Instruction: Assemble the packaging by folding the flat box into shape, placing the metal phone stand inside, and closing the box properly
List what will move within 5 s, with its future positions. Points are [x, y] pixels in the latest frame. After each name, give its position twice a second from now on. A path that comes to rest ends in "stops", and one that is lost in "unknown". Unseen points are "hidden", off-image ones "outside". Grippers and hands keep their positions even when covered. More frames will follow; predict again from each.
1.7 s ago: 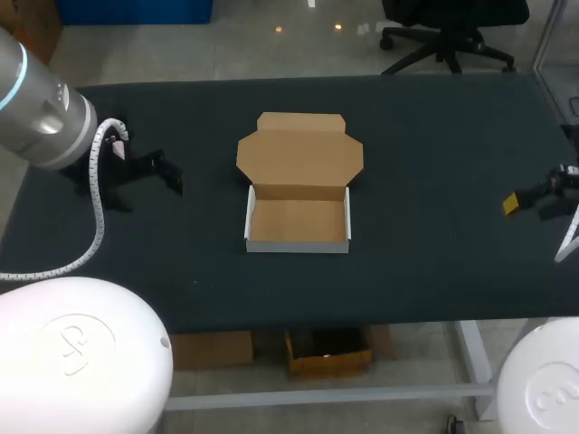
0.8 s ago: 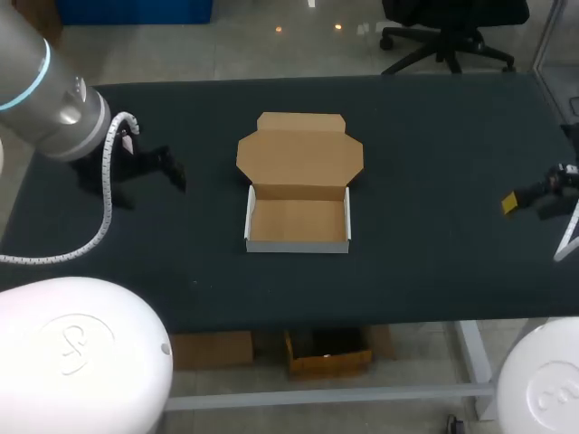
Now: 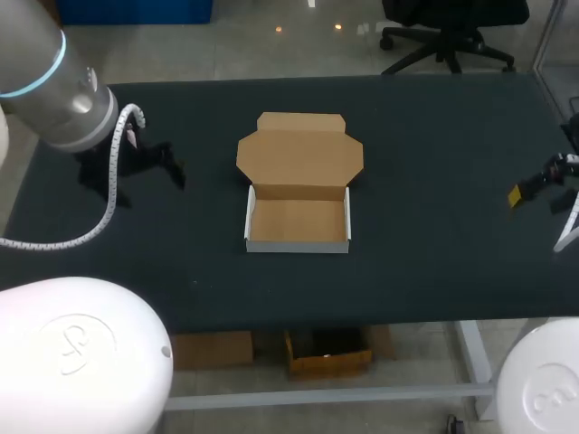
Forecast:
robot's left gripper: [150, 189] [150, 188] [145, 191] [134, 188] [125, 185] [116, 182] [115, 179] [116, 178] [116, 177] [109, 172] [106, 161]

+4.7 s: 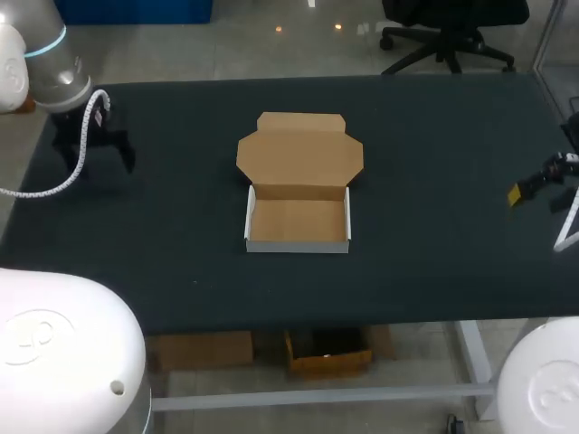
robot's left gripper: [106, 168] [105, 158] [104, 152] [101, 148] [96, 142] [94, 136] stops

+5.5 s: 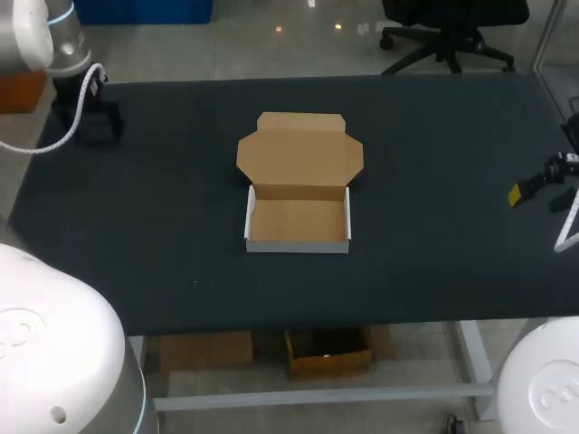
robot's left gripper: [96, 132] [96, 129] [96, 127] [96, 124] [96, 120] [97, 118] [97, 116] stops

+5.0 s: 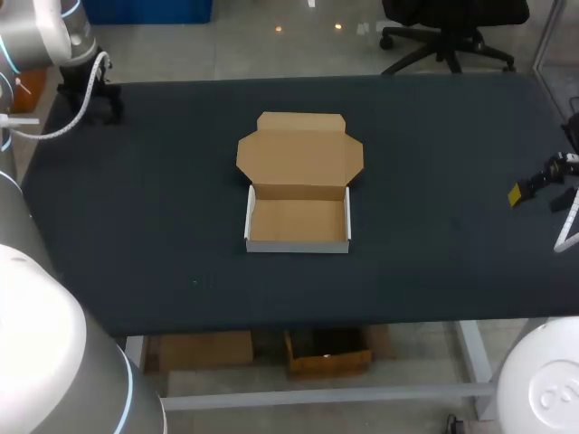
dark metal phone stand: [96, 121] [96, 121] [96, 121] [96, 121] [94, 118] [92, 114] [95, 114] [102, 119] [104, 121] [113, 123] [121, 130]
robot's left gripper: [99, 113] [99, 113] [98, 113] [98, 113] [93, 114] [90, 109] [95, 112] [104, 118] [104, 119] [114, 120] [122, 125]
robot's right gripper: [539, 201] [539, 201] [539, 201] [539, 201] [539, 201] [538, 193] [541, 187] [533, 187] [535, 187] [518, 183] [512, 191]

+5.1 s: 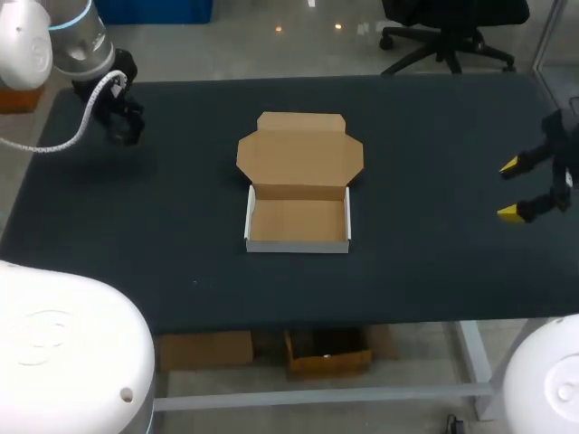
dark metal phone stand: [123, 131] [128, 135] [136, 139] [157, 144] [184, 151] [219, 166] [257, 185] [265, 190] [269, 192] [278, 197] [290, 207]
robot's left gripper: [124, 127] [129, 131] [134, 132] [157, 137] [185, 142] [218, 159] [251, 177] [266, 185] [267, 185] [271, 187] [291, 201]
robot's right gripper: [508, 190] [497, 186] stops

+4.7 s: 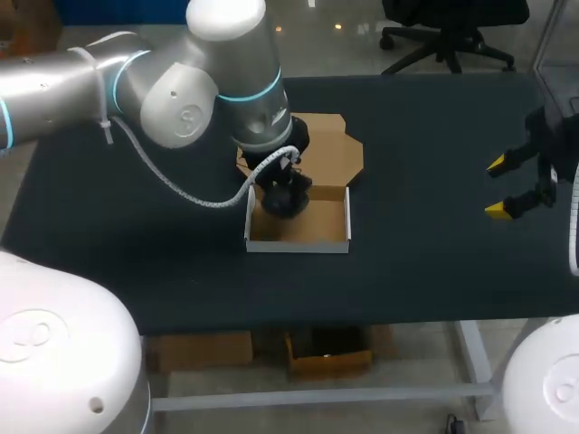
dark metal phone stand: [284, 201] [295, 211] [299, 217] [301, 220] stops
robot's left gripper: [282, 193] [294, 205] [297, 210] [300, 212] [300, 212] [301, 210] [303, 212] [306, 214] [305, 214] [304, 219] [306, 227]

